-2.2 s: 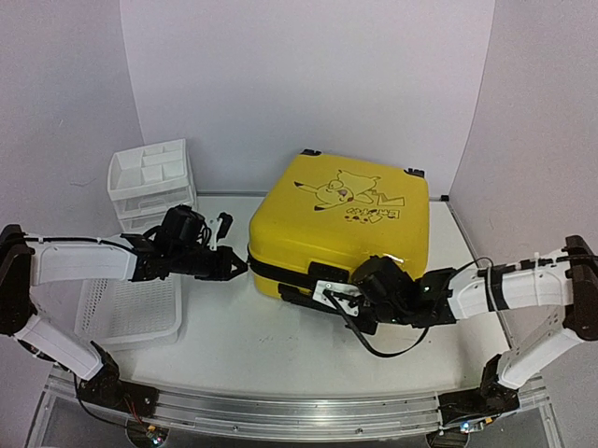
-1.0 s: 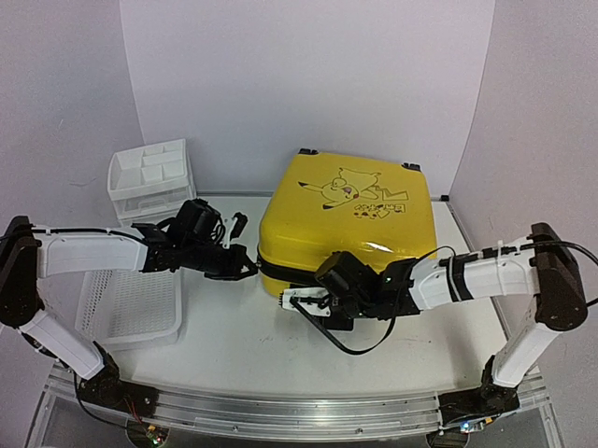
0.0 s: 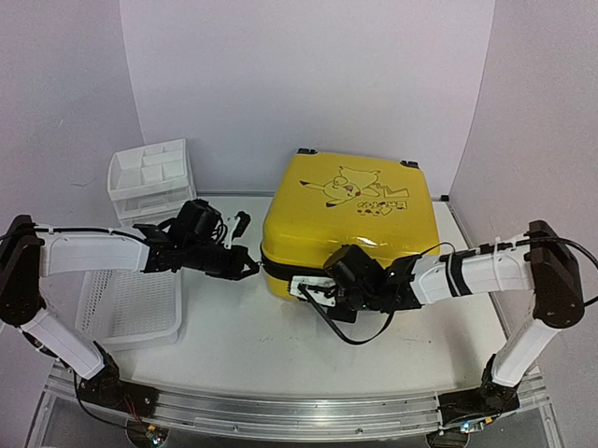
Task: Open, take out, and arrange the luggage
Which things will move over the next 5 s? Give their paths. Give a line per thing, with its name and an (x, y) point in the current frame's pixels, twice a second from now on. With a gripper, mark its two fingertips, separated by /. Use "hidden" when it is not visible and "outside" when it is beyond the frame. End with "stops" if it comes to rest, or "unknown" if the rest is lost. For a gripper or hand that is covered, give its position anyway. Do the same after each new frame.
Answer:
yellow suitcase: (350, 228) (363, 229) (376, 231) (391, 233) (380, 235) (374, 238) stops
robot's left gripper: (255, 268)/(255, 268) (277, 257)/(278, 257) (283, 207)/(283, 207) (304, 196)/(304, 196) (290, 207)/(291, 207) (276, 222)/(277, 222) (271, 232)/(271, 232) (271, 236)/(271, 236) (272, 239)/(272, 239) (272, 239)/(272, 239) (279, 225)/(280, 225)
robot's right gripper: (326, 298)/(327, 295) (366, 303)/(366, 300) (392, 307)/(393, 304) (404, 310)/(405, 306) (407, 289)/(444, 279) (466, 287)/(500, 301) (438, 297)/(459, 317) (432, 299)/(446, 317) (440, 305)/(441, 306) (448, 298)/(450, 300) (448, 294)/(451, 296)

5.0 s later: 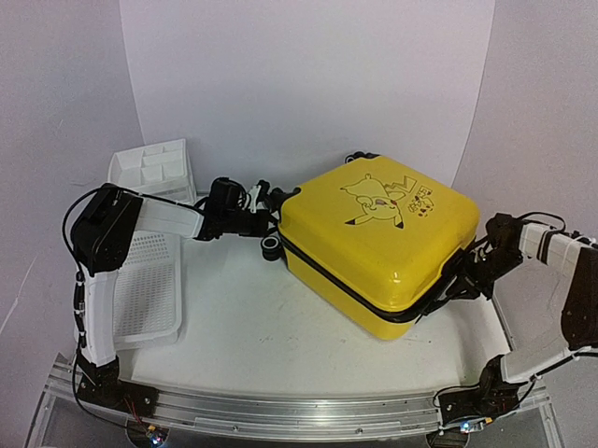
yellow suitcase: (374, 243) (373, 245) (373, 245) (376, 240) (387, 232) (392, 243) stops
robot's left gripper: (279, 225)/(280, 225) (243, 223)/(264, 222) (266, 161)/(286, 163) (290, 196)/(304, 198) (317, 253)/(330, 261) (317, 286)/(333, 299) (237, 257)/(256, 266) (227, 274)/(246, 282) (226, 273)/(245, 282) (229, 271)/(249, 279) (267, 271)/(280, 283)
robot's right gripper: (449, 293)/(452, 296) (464, 262)/(487, 279) (383, 283)/(415, 277) (330, 314)/(366, 301) (410, 284)/(447, 276) (404, 278)/(431, 252) (347, 311)/(338, 266) (321, 305)/(314, 263) (329, 308)/(322, 280) (327, 296)/(324, 278) (343, 291)/(336, 275)

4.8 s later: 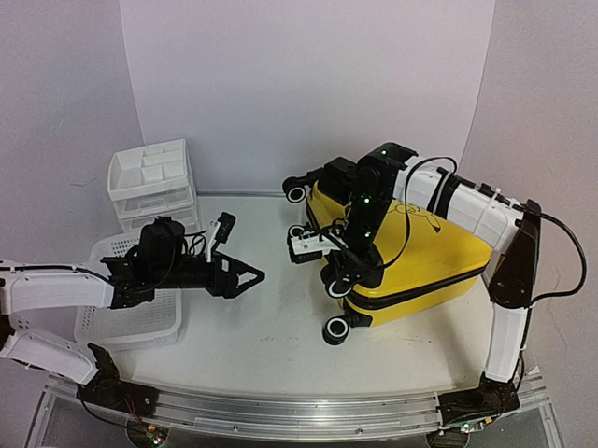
robot's left gripper: (248, 267)/(264, 275) (284, 274)/(296, 287) (324, 284)/(336, 303) (346, 290)/(354, 307) (351, 293)/(355, 301) (354, 296)/(356, 298) (341, 293)/(341, 293) (300, 239)/(300, 239) (305, 219)/(305, 219) (273, 220)/(285, 219) (312, 249)/(326, 264)
robot's right gripper: (339, 291)/(333, 274) (346, 290)/(338, 274) (346, 290)/(338, 274) (347, 290)/(340, 274) (349, 290)/(341, 274) (351, 290)/(343, 274) (355, 296)/(346, 278) (388, 318)/(377, 299) (389, 320)/(377, 300) (360, 297)/(355, 277) (331, 246)/(332, 225)

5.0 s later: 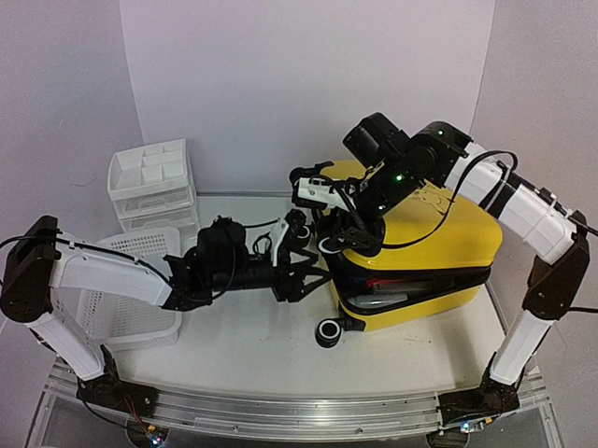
yellow suitcase: (402, 242) (403, 240) (405, 237) (405, 235) (402, 232) (398, 225) (400, 210) (401, 193) (401, 188) (398, 184) (399, 183)
robot's left gripper: (315, 255)/(329, 272) (333, 263)/(347, 277) (348, 239)/(363, 249) (350, 233)/(367, 243) (348, 208)/(366, 216) (343, 189)/(364, 195) (327, 180)/(348, 185) (303, 235)/(330, 235) (323, 258)/(346, 259) (332, 256)/(344, 256) (333, 254)/(344, 254)
robot's right gripper: (330, 245)/(332, 224) (320, 231)/(325, 212) (320, 219)/(348, 195) (454, 220)/(492, 202) (468, 238)/(508, 231) (461, 216)/(498, 198) (447, 159)/(480, 139) (437, 121)/(470, 106) (438, 102)/(470, 93) (419, 85)/(448, 71) (416, 96)/(446, 83)

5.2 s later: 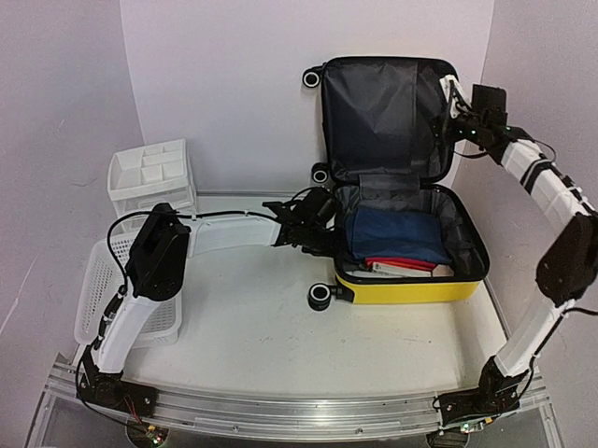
white perforated basket: (132, 290) (132, 290) (132, 290) (132, 290) (144, 295) (162, 300) (224, 290) (247, 279) stops
robot's left gripper: (336, 251)/(346, 252) (321, 246)/(346, 255) (189, 242)/(222, 242) (159, 269)/(189, 265) (177, 280)/(182, 279) (213, 290)/(218, 290) (238, 303)/(239, 308) (250, 310)/(250, 315) (250, 306)/(254, 330) (244, 251)/(264, 282) (233, 240)/(259, 266)
robot's right gripper: (431, 123)/(462, 112) (422, 223)/(453, 227) (434, 228)/(463, 238) (429, 236)/(457, 246) (439, 239)/(468, 248) (437, 243)/(466, 252) (436, 244)/(466, 253) (406, 247)/(438, 245) (375, 255)/(393, 237) (359, 258)/(367, 244) (360, 255)/(363, 247)

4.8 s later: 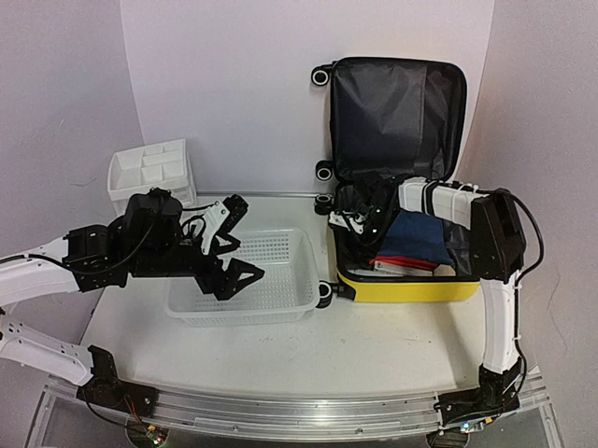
folded navy blue garment: (402, 234) (402, 234) (403, 232) (403, 232) (406, 232) (407, 234) (408, 238) (408, 242) (406, 245) (400, 245) (390, 244)
robot's left gripper: (238, 244)/(261, 273) (231, 239)/(258, 262) (236, 242)/(263, 239) (333, 230)/(351, 203) (350, 237)/(360, 208) (355, 234)/(364, 206) (357, 236)/(367, 208) (361, 237)/(368, 222) (367, 231)/(368, 230) (366, 226)/(367, 225) (360, 217)/(362, 217)
robot's right gripper: (358, 259)/(364, 247) (362, 247)/(363, 246) (371, 228)/(371, 228) (374, 224)/(375, 224) (379, 218)/(380, 218) (380, 227)/(380, 226) (379, 227)/(380, 226) (373, 233)/(373, 233) (379, 237)/(380, 235) (395, 231)/(422, 226) (415, 229)/(446, 228)

